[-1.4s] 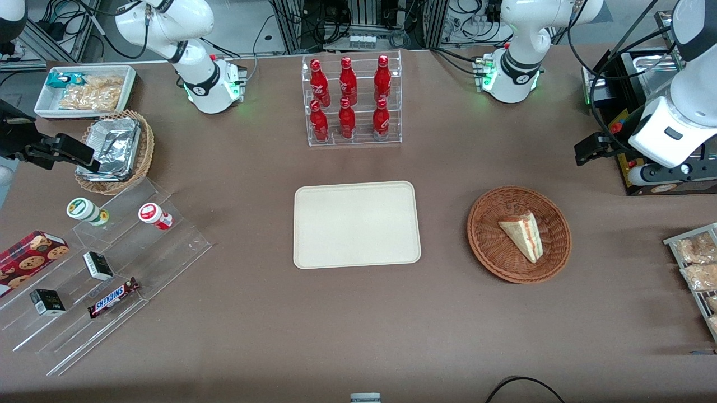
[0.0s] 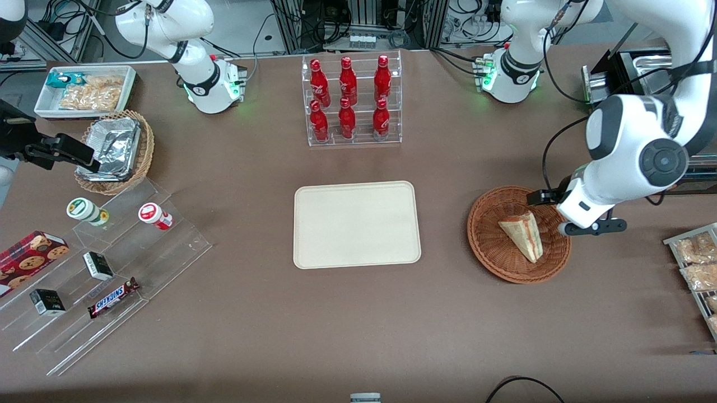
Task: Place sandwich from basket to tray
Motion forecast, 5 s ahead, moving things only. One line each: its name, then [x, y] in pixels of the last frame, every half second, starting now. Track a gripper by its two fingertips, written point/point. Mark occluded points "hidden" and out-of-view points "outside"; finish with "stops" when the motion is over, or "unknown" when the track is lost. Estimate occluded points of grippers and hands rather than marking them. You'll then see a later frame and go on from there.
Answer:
triangular sandwich: [523, 235] [523, 235] [523, 235] [523, 235] [523, 235] [523, 235] [526, 233] [496, 228] [444, 223] [400, 226] [366, 226]
gripper: [532, 203]/[567, 200] [520, 215]/[551, 210] [523, 226]/[548, 209] [519, 237]/[538, 215] [517, 237]/[535, 215] [516, 235]/[530, 218] [523, 228]/[527, 224] [500, 218]/[505, 214] [435, 208]/[439, 206] [390, 214]/[395, 213] [361, 213]/[366, 212]

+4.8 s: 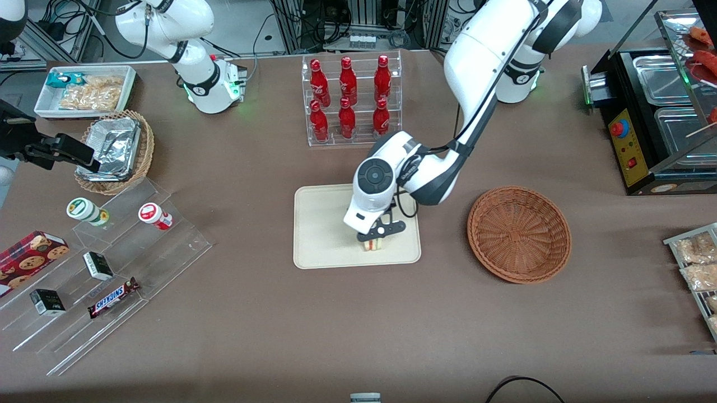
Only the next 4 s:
gripper: [369, 215]/[374, 214] [356, 211]/[361, 210] [353, 213]/[364, 210] [342, 212]/[372, 205] [377, 202]/[410, 194] [446, 215]/[481, 207] [498, 204]/[536, 195] [549, 173]/[590, 170] [573, 152]/[617, 150]

